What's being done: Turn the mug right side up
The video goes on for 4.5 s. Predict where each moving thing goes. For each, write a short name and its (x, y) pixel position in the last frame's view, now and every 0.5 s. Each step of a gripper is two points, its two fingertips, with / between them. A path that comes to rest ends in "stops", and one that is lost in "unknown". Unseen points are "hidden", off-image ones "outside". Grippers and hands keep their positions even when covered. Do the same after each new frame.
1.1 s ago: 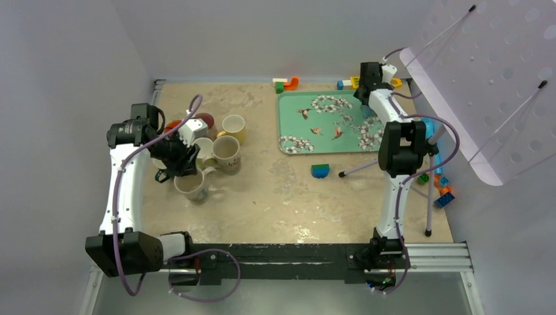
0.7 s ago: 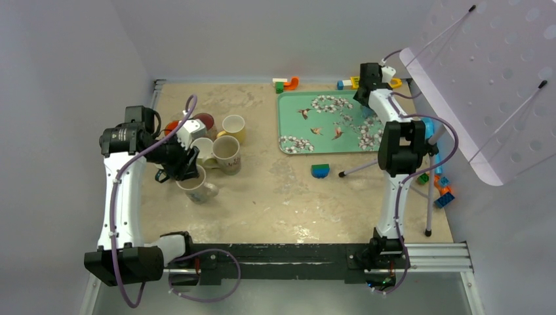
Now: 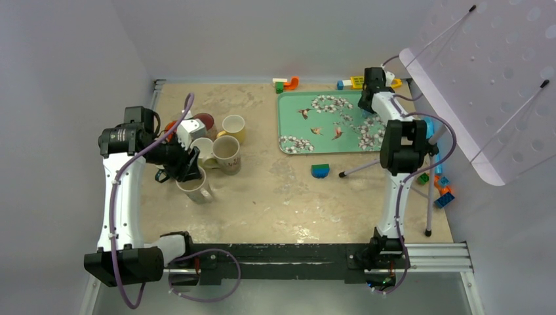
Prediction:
blue butterfly mug: (369, 108) (320, 76) (257, 75) (241, 86) (224, 92) (240, 148) (233, 190) stops
robot's left gripper: (195, 166)/(203, 176) (208, 142)/(217, 150) (215, 115)/(219, 127) (213, 99)/(214, 113) (218, 103)/(218, 104) (233, 153)/(234, 155) (233, 197)/(233, 199) (239, 188)/(240, 212) (191, 121)/(216, 141) (156, 156)/(186, 158)
robot's right gripper: (366, 108)/(370, 110) (321, 91)/(325, 91) (257, 94)/(260, 90) (242, 109)/(244, 104) (225, 118)/(228, 111) (281, 103)/(306, 96) (313, 116)/(340, 118) (318, 114)/(345, 117) (328, 129)/(355, 132) (353, 139)/(379, 147)

